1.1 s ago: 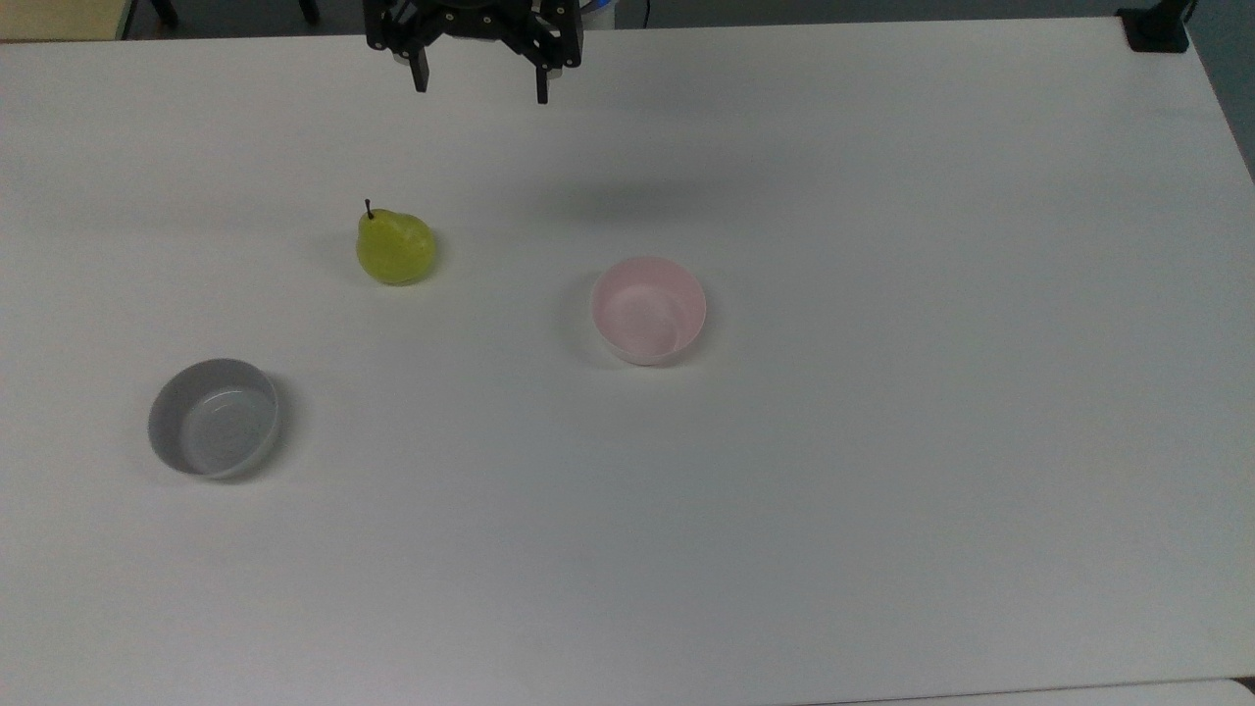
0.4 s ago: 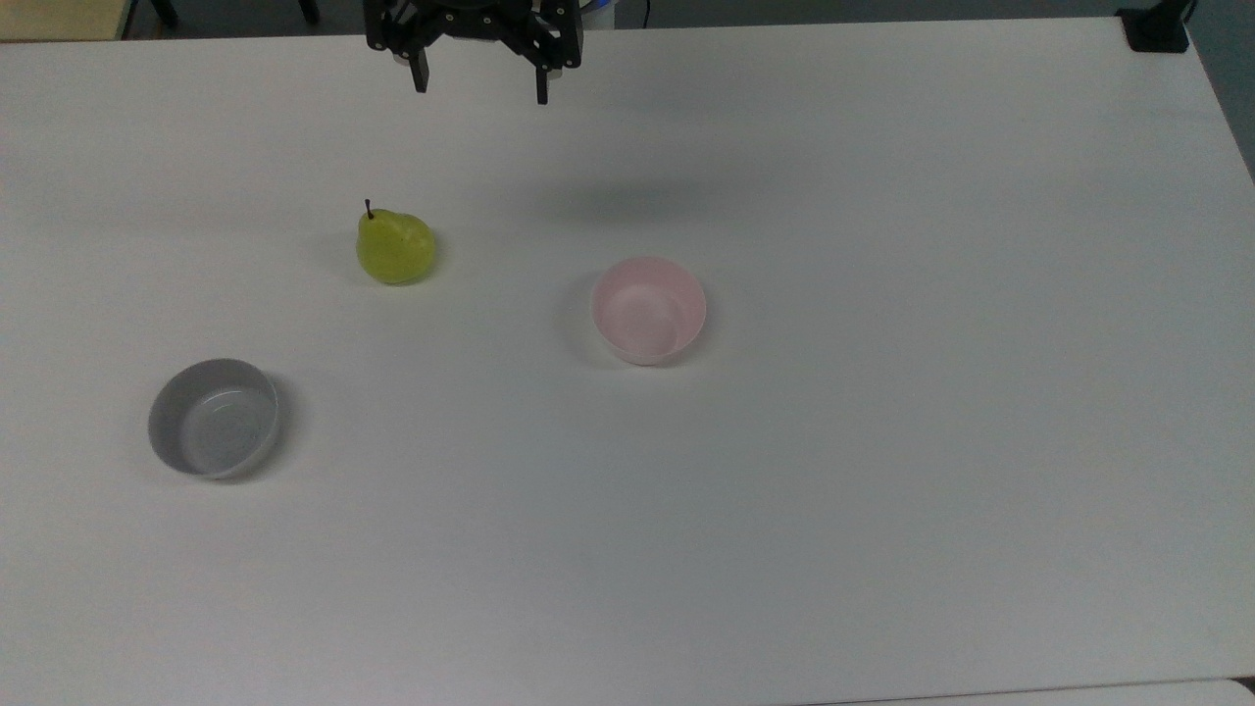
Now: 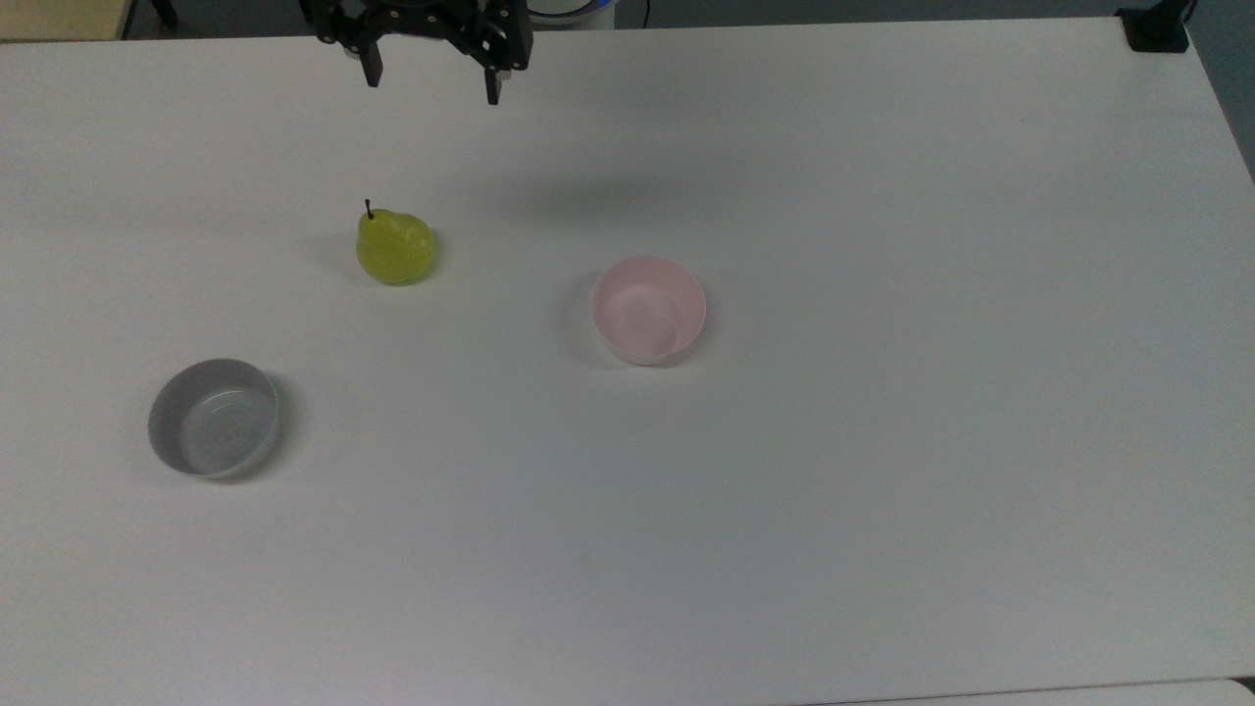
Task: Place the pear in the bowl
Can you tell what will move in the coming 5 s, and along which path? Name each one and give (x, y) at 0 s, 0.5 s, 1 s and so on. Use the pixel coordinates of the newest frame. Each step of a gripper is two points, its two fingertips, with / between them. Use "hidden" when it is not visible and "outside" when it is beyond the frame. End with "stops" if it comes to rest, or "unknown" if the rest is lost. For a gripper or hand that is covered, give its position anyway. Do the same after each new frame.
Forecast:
green pear: (396, 247) (396, 247) (396, 247) (395, 246) (394, 245) (386, 241) (353, 187) (401, 153) (540, 180) (634, 230) (654, 275)
gripper: (380, 78)/(489, 96) (315, 86)/(417, 106) (338, 188)/(426, 206) (355, 247)/(437, 262) (357, 253)/(430, 266) (350, 252)/(425, 265) (310, 192)/(395, 210) (328, 142)/(422, 159) (505, 186)/(597, 189) (607, 246)/(693, 245) (621, 302)/(700, 298)

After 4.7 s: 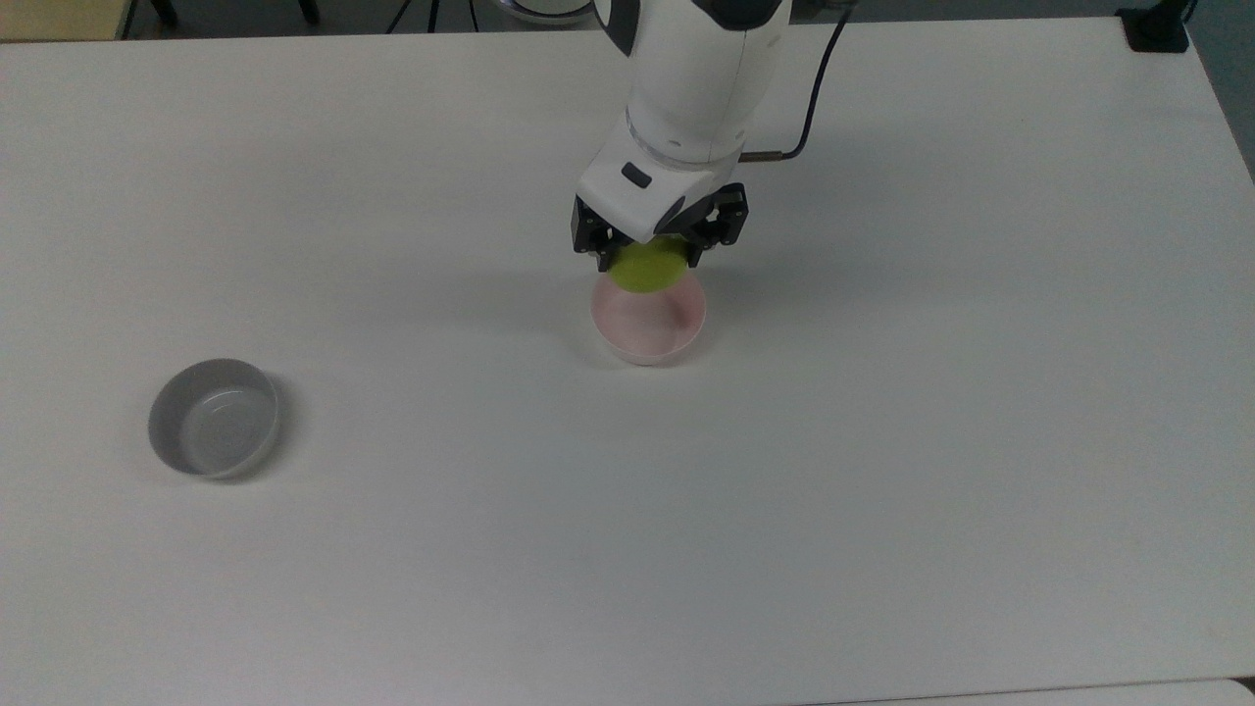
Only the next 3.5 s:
green pear: (647, 255) (659, 290) (655, 297) (656, 310) stops
gripper: (608, 271)/(690, 270) (621, 310)/(698, 306) (618, 316)/(694, 312) (613, 316)/(698, 313) (613, 316)/(699, 314) (597, 248)/(692, 251) (491, 121)/(598, 130) (416, 56)/(528, 72)

